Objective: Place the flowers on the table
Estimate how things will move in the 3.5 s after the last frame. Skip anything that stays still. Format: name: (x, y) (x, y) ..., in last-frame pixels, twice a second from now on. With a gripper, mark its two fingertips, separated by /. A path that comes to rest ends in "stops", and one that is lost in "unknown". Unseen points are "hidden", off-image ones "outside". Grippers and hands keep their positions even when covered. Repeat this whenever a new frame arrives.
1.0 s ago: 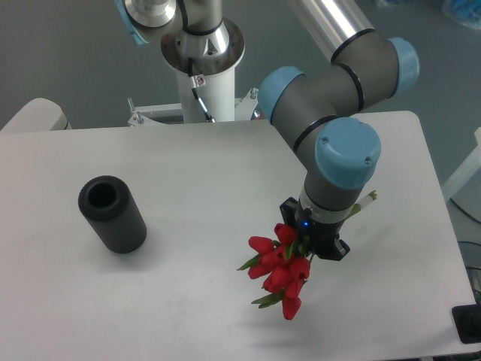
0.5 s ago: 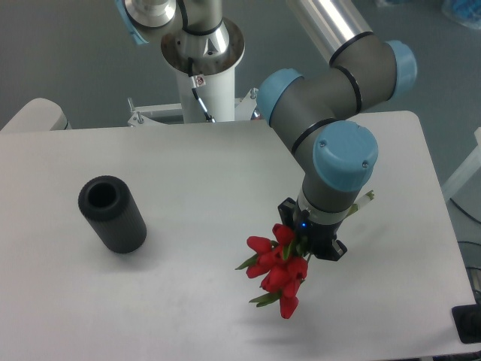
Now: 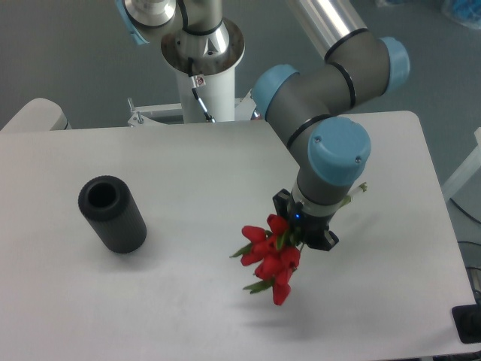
bouquet of red tulips: (285, 243) (269, 215) (246, 187) (222, 172) (210, 174) (201, 174) stops
gripper: (297, 242)/(296, 241) (279, 212)/(278, 211) (253, 186)/(252, 185) (227, 171)/(226, 169) (225, 185)/(210, 151) (229, 188)/(214, 153) (250, 205)/(233, 169) (301, 231)/(280, 193)

